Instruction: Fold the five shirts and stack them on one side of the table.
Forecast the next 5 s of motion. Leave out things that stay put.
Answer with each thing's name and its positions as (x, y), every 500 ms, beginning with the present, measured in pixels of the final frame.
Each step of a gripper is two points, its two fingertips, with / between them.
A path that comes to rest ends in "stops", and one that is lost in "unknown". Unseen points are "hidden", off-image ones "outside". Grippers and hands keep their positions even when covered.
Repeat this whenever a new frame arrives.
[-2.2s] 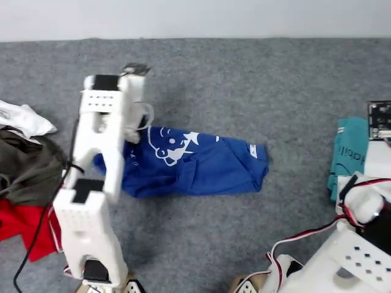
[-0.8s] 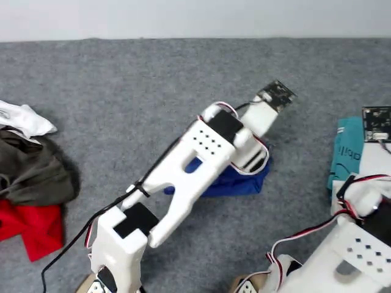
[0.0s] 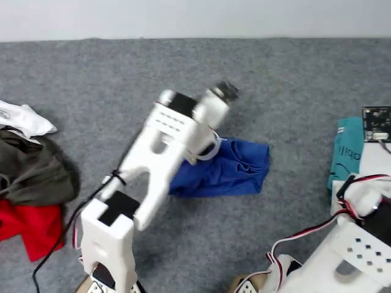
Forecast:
blue shirt: (219, 167) (219, 175) stops
left gripper: (189, 161)/(195, 165) (235, 197)/(242, 201) (177, 156)/(190, 162) (94, 154)/(108, 157) (28, 172)/(41, 173) (23, 175)/(33, 175) stops
right gripper: (351, 201)/(357, 201) (351, 201)/(357, 201) (342, 197)/(349, 197) (284, 179)/(291, 177) (208, 179)/(216, 175) (182, 200)/(189, 194) (185, 184)/(193, 179) (208, 153)/(215, 149) (212, 148)/(219, 144) (237, 147)/(246, 144) (248, 148)/(257, 145)

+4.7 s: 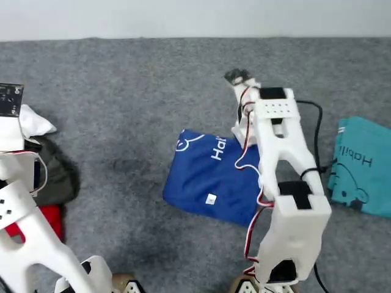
blue shirt: (216, 176) (216, 176) (216, 176) (221, 171) (223, 169) (223, 170) (222, 170) (221, 169) (227, 162) (232, 155) (233, 152)
right gripper: (247, 146)/(257, 143) (250, 149)/(257, 147) (252, 151)/(257, 150) (258, 140)/(262, 139) (258, 136)/(268, 133) (251, 149)/(275, 145) (244, 166)/(278, 161) (237, 169)/(255, 161) (245, 151)/(254, 144) (249, 135)/(256, 128) (247, 124)/(268, 121)

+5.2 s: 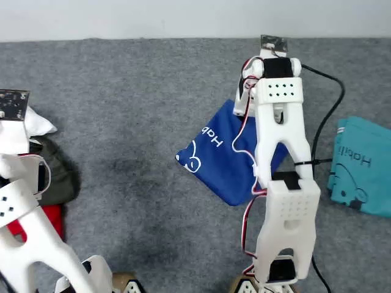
blue shirt: (233, 152) (233, 152) (232, 150) (247, 146) (285, 139) (328, 138) (362, 145) (369, 152) (368, 163) (367, 168) (367, 169)
right gripper: (246, 121)/(275, 123) (227, 146)/(263, 149) (228, 150)/(246, 153) (245, 152)/(252, 153) (287, 147)/(293, 147) (332, 149)/(337, 148) (370, 156)/(375, 155) (381, 161)/(387, 160) (380, 168)/(388, 168) (369, 173)/(382, 174) (351, 176)/(373, 179)

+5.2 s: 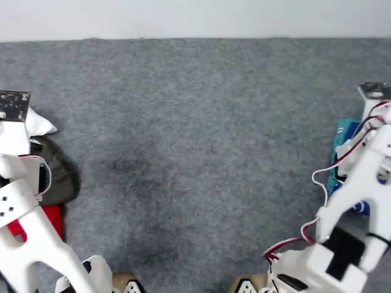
red shirt: (31, 225) (31, 225) (32, 224) (31, 221) (18, 203) (22, 155) (94, 121) (174, 143) (181, 166) stops
dark olive shirt: (32, 170) (32, 170) (32, 170) (32, 169) (30, 162) (26, 153) (40, 170) stops
left gripper: (27, 183)/(38, 183) (26, 213)/(44, 214) (35, 230)/(49, 230) (40, 231)/(45, 231) (12, 206)/(16, 206) (4, 149)/(7, 149) (65, 105)/(69, 107) (138, 130)/(147, 134) (108, 165)/(128, 170) (69, 177)/(88, 180) (49, 183)/(62, 184)
right gripper: (343, 178)/(369, 181) (325, 205)/(348, 207) (320, 215)/(336, 216) (323, 214)/(333, 214) (324, 213)/(333, 214) (325, 213)/(333, 214) (324, 214)/(332, 215) (310, 213)/(318, 213) (266, 204)/(276, 201) (238, 192)/(249, 184) (235, 181)/(246, 171)

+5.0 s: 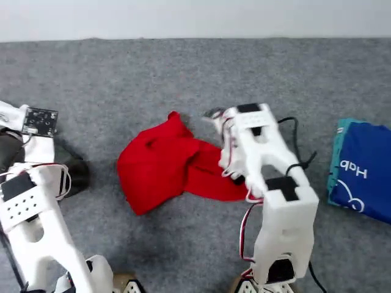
red shirt: (181, 164) (182, 163) (182, 163) (182, 162) (184, 158) (187, 153) (186, 151) (184, 152) (199, 161) (207, 162) (207, 162)
left gripper: (49, 183)/(62, 184) (46, 181)/(58, 181) (45, 180)/(57, 180) (45, 180)/(57, 180) (45, 180)/(57, 180) (46, 180)/(59, 180) (50, 179)/(64, 179) (103, 174)/(123, 179) (150, 186)/(168, 198) (176, 202)/(196, 217) (197, 210)/(212, 224)
right gripper: (236, 182)/(247, 172) (222, 163)/(238, 153) (194, 178)/(213, 166) (190, 183)/(200, 176) (207, 160)/(211, 157) (223, 128)/(227, 125) (216, 121)/(219, 117) (212, 116)/(217, 112) (233, 126)/(240, 122) (272, 129)/(285, 123) (273, 145)/(286, 139)

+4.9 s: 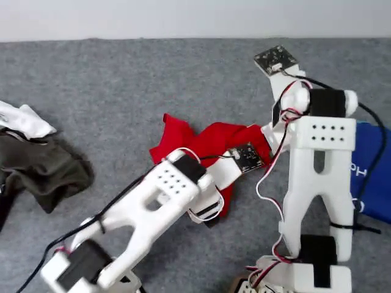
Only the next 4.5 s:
red shirt: (207, 162) (207, 161) (207, 159) (200, 157) (185, 159) (176, 160) (175, 159) (174, 159) (171, 140) (166, 129)
left gripper: (195, 210)/(213, 225) (204, 208)/(211, 214) (189, 190)/(192, 193) (151, 165)/(154, 167) (118, 166)/(121, 167) (97, 167)/(100, 168) (94, 169)/(98, 169) (91, 170)/(95, 171) (70, 141)/(74, 141) (43, 114)/(46, 114)
right gripper: (272, 145)/(285, 139) (283, 147)/(295, 141) (285, 147)/(298, 141) (267, 155)/(280, 147) (222, 174)/(235, 164) (195, 182)/(206, 172) (195, 176)/(203, 168) (195, 169)/(200, 165) (241, 125)/(245, 121) (294, 96)/(298, 92)

